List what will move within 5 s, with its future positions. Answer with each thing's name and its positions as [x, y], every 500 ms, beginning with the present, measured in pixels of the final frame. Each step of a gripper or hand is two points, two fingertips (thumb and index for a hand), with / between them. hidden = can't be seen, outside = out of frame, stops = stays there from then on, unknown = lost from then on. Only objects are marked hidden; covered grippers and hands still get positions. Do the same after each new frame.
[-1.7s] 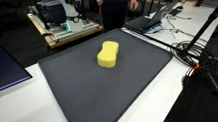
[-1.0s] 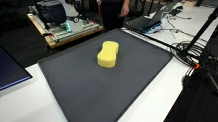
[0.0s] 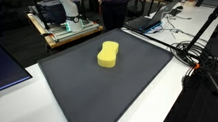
thin wooden stick: hidden hidden hidden hidden hidden hidden hidden [118, 2] [121, 2] [125, 6] [131, 14]
hand on the left: [101, 2]/[100, 4] [101, 1]/[100, 4] [101, 1]/[100, 4] [101, 1]/[99, 4] [101, 2]/[99, 5] [100, 2]/[98, 5] [97, 2]/[95, 5] [94, 1]/[92, 4] [98, 1]/[96, 4] [102, 2]/[100, 5] [103, 2]/[101, 5]
hand on the right: outside outside outside outside [124, 13]/[125, 15] [125, 11]/[125, 13] [121, 8]/[121, 10] [119, 7]/[120, 10] [123, 7]/[123, 9] [124, 3]/[124, 5] [125, 3]/[125, 5]
gripper: outside outside outside outside outside outside outside outside outside outside [138, 6]/[138, 7]

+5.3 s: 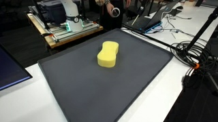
thin wooden stick: [136, 19] [139, 26] [138, 29] [134, 40] [128, 47] [118, 54] [107, 58] [98, 60] [93, 56] [86, 53] [80, 45]
hand on the left: [103, 3]/[101, 6] [103, 3]/[100, 7] [102, 3]/[99, 7] [102, 3]/[99, 7] [101, 3]/[98, 6] [100, 1]/[97, 4] outside outside [95, 1]/[94, 4] stops
hand on the right: [127, 5]/[127, 7] [126, 6]/[125, 8] [125, 6]/[125, 9] [124, 5]/[123, 7] [120, 1]/[119, 3] outside [125, 6]/[124, 9] [123, 7]/[123, 10] [122, 7]/[121, 10] stops
gripper: [140, 14]/[140, 14] [143, 21]/[144, 21] [142, 23]/[143, 23] [138, 35]/[139, 35] [130, 45]/[132, 44] [117, 51]/[120, 51] [104, 57]/[107, 58] [95, 57]/[97, 57] [89, 54]/[91, 53] [78, 52]/[80, 51] [73, 42]/[74, 41]

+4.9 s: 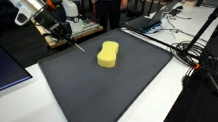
thin wooden stick: [79, 47] [83, 35] [82, 35] [90, 25] [97, 14] [104, 5] [108, 4] [111, 7] [111, 14] [113, 22] [114, 32]
hand on the left: [95, 1]/[94, 3] [96, 1]/[94, 3] [98, 1]/[96, 3] [99, 1]/[97, 4] [99, 1]/[97, 4] [100, 1]/[97, 4] [100, 2]/[98, 5] stops
hand on the right: [121, 7]/[121, 10] [122, 7]/[121, 9] [124, 7]/[124, 9] [125, 7]/[124, 10] [126, 7]/[125, 10] [126, 7]/[125, 10] [126, 7]/[125, 10] [126, 7]/[125, 9] [125, 7]/[124, 9] [125, 5]/[125, 8] [126, 4]/[126, 6]
gripper: [72, 44]/[74, 43] [76, 31]/[78, 30] [76, 31]/[77, 31] [72, 27]/[73, 26] [86, 6]/[88, 5] outside outside outside [112, 7]/[113, 7] [114, 17]/[115, 16] [114, 26]/[115, 26]

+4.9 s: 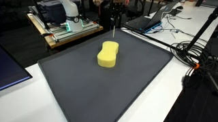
thin wooden stick: [114, 30] [113, 36] [112, 43] [111, 52] [111, 54] [111, 54] [110, 49] [110, 44] [112, 44] [113, 51] [113, 58]
gripper: [114, 25]/[116, 24] [113, 27]/[115, 26] [111, 37]/[113, 37] [111, 47]/[112, 47] [111, 49]/[112, 49] [111, 49]/[112, 49] [109, 46]/[111, 46] [109, 35]/[111, 35] [114, 38]/[116, 37] [114, 49]/[116, 49] [111, 56]/[113, 55]

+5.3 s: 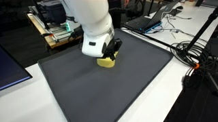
thin wooden stick: [112, 59] [113, 61] [114, 61] [126, 49] [128, 43] [125, 42] [121, 42] [120, 36] [119, 29] [116, 26] [107, 30]
hand on the left: outside outside outside [98, 1]/[96, 4] [102, 3]/[99, 6] [102, 2]/[100, 6] [103, 2]/[100, 5] stops
gripper: [110, 58]/[112, 57] [110, 61]/[112, 60] [111, 60]/[113, 59] [125, 45]/[127, 44] [130, 37]/[132, 36] [128, 36]/[129, 36] [124, 37]/[126, 37] [121, 31]/[123, 32] [121, 20]/[123, 20] [116, 19]/[118, 19] [106, 24]/[107, 24]

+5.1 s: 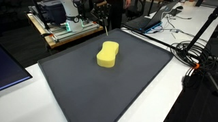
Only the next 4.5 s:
thin wooden stick: [106, 30] [100, 33] [97, 42] [96, 48] [102, 50] [107, 49] [106, 44] [107, 36] [108, 35] [109, 35]
gripper: [104, 25]/[106, 24] [96, 27]/[98, 27] [93, 38]/[95, 37] [90, 44]/[92, 43] [98, 46]/[100, 45] [103, 45]/[105, 44] [102, 38]/[104, 37] [105, 27]/[107, 26] [109, 22]/[110, 22] [109, 25]/[111, 25]

